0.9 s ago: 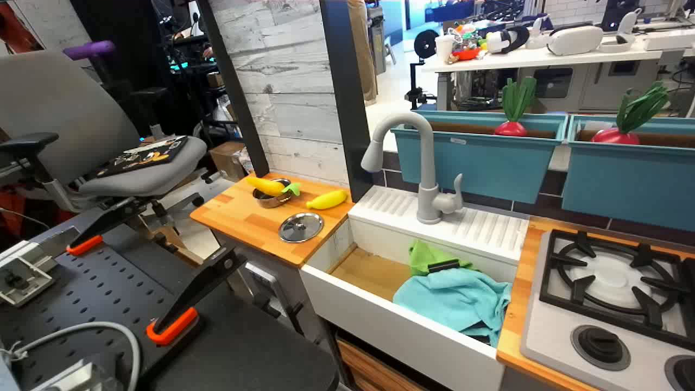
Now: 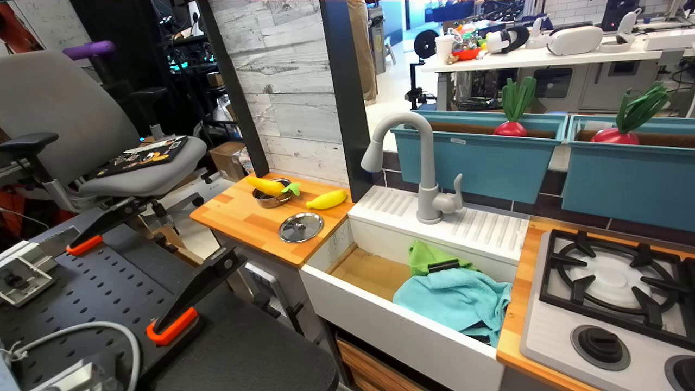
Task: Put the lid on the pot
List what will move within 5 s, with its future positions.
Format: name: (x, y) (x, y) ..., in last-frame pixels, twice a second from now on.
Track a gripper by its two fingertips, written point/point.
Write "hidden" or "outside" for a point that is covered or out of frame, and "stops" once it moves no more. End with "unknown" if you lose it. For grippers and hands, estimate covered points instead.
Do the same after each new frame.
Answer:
round metal lid: (301, 227) (301, 227) (301, 227) (301, 227) (301, 227) (301, 227) (305, 229) (310, 229) (310, 227) (287, 203) (273, 189)
gripper: outside outside (138, 30)/(118, 25) (241, 130)/(217, 114) (292, 184)/(269, 163) (310, 225)/(290, 201) (313, 244)/(298, 228) (309, 229)/(308, 227) (310, 228)/(309, 227) (291, 207)/(289, 205) (267, 184)/(265, 183)

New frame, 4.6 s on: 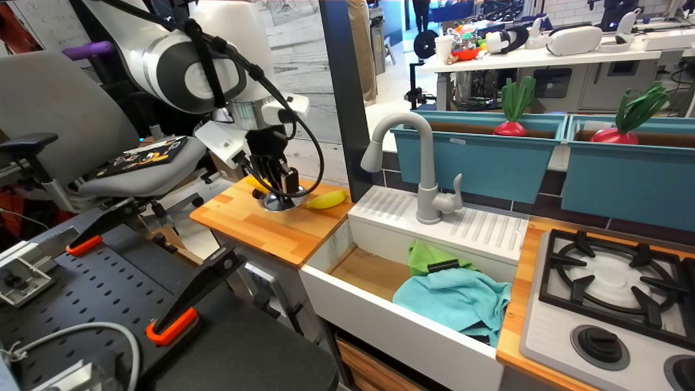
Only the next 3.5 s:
round metal lid: (282, 198) (270, 187) (260, 177) (267, 175) (273, 180) (276, 186) stops
gripper: (285, 200)/(283, 199) (264, 183)/(263, 182) (261, 178)/(259, 177) (268, 175)/(266, 174) (273, 181)/(272, 180) (278, 186)/(274, 184) (283, 188)/(266, 177) (274, 182)/(255, 169)

